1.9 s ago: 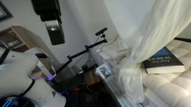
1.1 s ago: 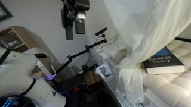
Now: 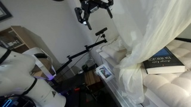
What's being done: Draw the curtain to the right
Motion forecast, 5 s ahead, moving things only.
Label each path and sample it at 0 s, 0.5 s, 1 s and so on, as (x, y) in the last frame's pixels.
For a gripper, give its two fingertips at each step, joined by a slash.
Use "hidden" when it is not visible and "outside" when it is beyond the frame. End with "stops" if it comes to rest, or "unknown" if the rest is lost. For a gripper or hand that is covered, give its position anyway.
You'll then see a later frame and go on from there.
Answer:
gripper: (111, 18)/(92, 29) (101, 18)/(85, 27) (99, 15)/(83, 25) (100, 18)/(84, 27) (104, 26)/(93, 33) (121, 22)/(111, 32) (128, 31)/(117, 41) (129, 38)/(116, 46) (128, 39)/(116, 46) (135, 52)/(124, 58) (143, 57)/(132, 63)

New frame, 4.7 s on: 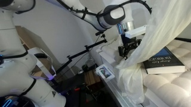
sheer white curtain: (144, 33) (144, 33) (144, 33) (145, 33) (145, 34) (146, 34) (147, 34) (149, 34) (150, 34) (151, 34) (152, 34)
gripper: (139, 56)/(128, 62) (145, 55)/(135, 61) (149, 49)/(141, 57) (152, 45)/(143, 55) (148, 53)/(141, 59) (146, 57)/(145, 58) (143, 46)/(143, 46) (144, 17)/(143, 17) outside outside outside

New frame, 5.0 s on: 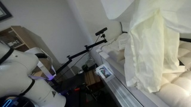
sheer white curtain: (152, 34) (156, 30) (159, 27) (162, 25) (165, 25) (170, 23) (176, 20) (180, 21) (181, 23) (180, 23) (181, 25)

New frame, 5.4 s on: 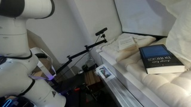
sheer white curtain: (180, 27) (177, 28) (172, 29) (169, 29) (166, 29) stops

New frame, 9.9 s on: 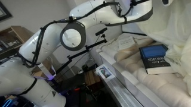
sheer white curtain: (167, 29) (167, 29) (167, 29) (167, 28) (166, 28) (162, 27) (158, 26) (156, 26) (155, 26) stops
gripper: outside outside outside outside (180, 11)/outside (152, 15)/(164, 9) (139, 19)/(150, 11) (130, 9)/outside outside (160, 1)/outside (155, 29)/(169, 16)

